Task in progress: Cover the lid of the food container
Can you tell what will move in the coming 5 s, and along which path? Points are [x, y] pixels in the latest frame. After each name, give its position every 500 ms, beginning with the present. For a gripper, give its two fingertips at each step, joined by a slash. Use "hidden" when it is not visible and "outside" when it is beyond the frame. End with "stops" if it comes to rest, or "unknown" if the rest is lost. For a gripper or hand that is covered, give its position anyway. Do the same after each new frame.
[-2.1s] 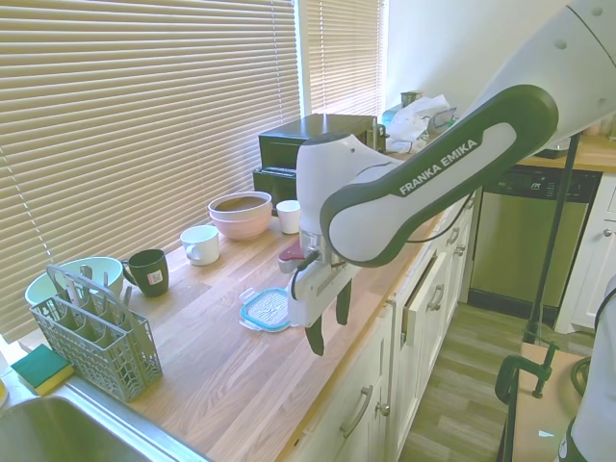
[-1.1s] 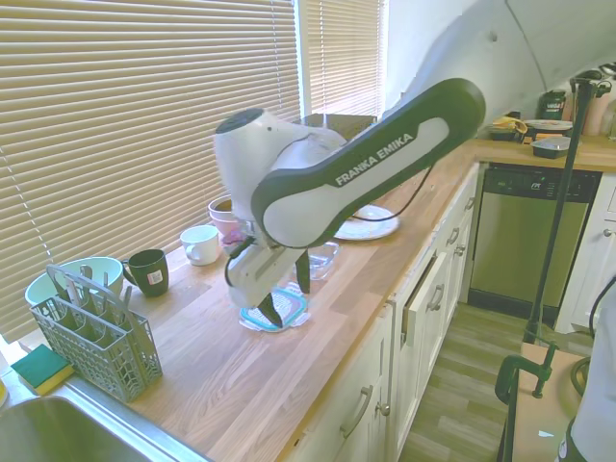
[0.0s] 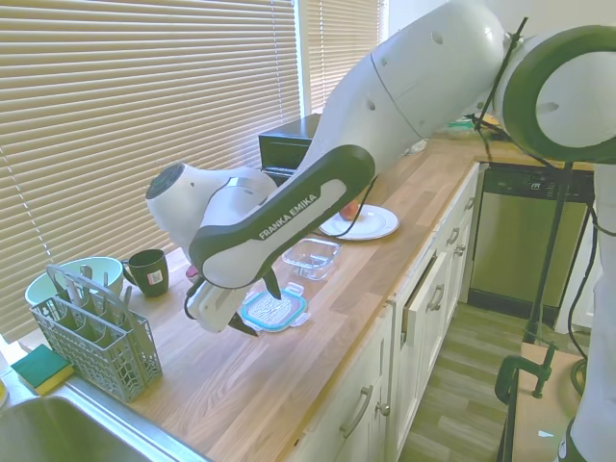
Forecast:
clear lid with blue rim: [273, 309] [273, 309] [273, 309] [273, 309] [273, 309] [274, 309] [275, 307] [278, 303] [278, 300] [276, 296] [274, 292]
robot gripper: [257, 335]/[279, 298] [254, 336]/[275, 300] [251, 338]/[271, 301] [248, 338]/[267, 302] [246, 335]/[266, 298] [250, 331]/[269, 295] [253, 329]/[270, 297] [258, 326]/[268, 306] [257, 316]/[265, 303] [254, 305]/[260, 295] [251, 293]/[256, 286]

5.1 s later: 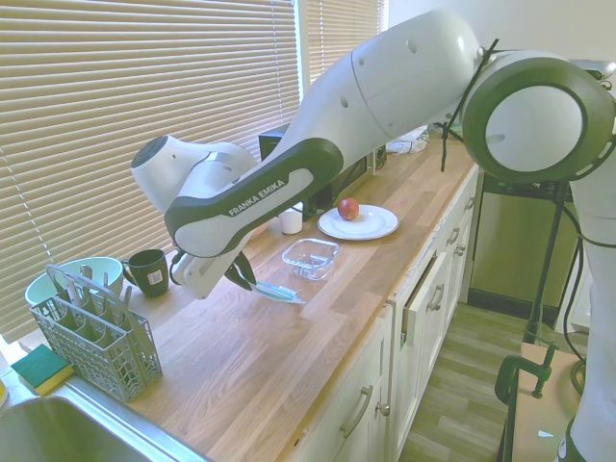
clear lid with blue rim: [273, 291] [266, 289] [259, 285] [265, 276] [278, 264] [288, 254] [296, 248] [303, 245] [306, 243] stops
robot gripper: [250, 290]/[255, 284] [252, 277]/[257, 271] [254, 264]/[259, 260] [262, 254]/[267, 249] [276, 242]/[281, 237] [286, 231]/[291, 227] [296, 225]/[301, 221] [303, 221]/[308, 218] [307, 218]/[312, 214] [311, 213]/[316, 210] [317, 215]/[322, 212]

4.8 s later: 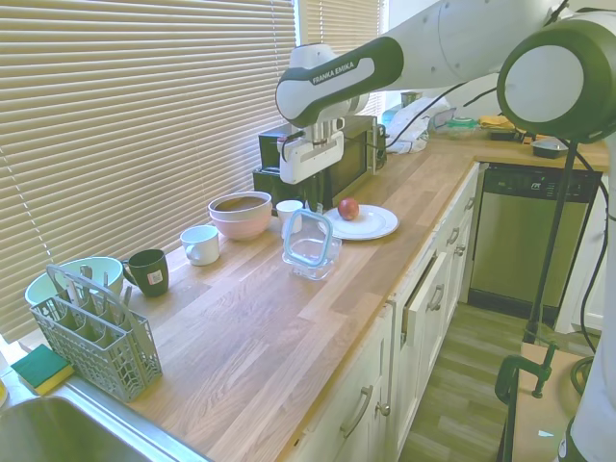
robot gripper: [314, 212]/[319, 209] [322, 219]/[327, 216] [327, 224]/[331, 221] [329, 228]/[333, 225] [329, 231]/[333, 228] [331, 230]/[334, 227] [329, 231]/[333, 228] [327, 232]/[331, 229] [325, 231]/[332, 227] [318, 228]/[328, 222] [306, 221]/[320, 212]

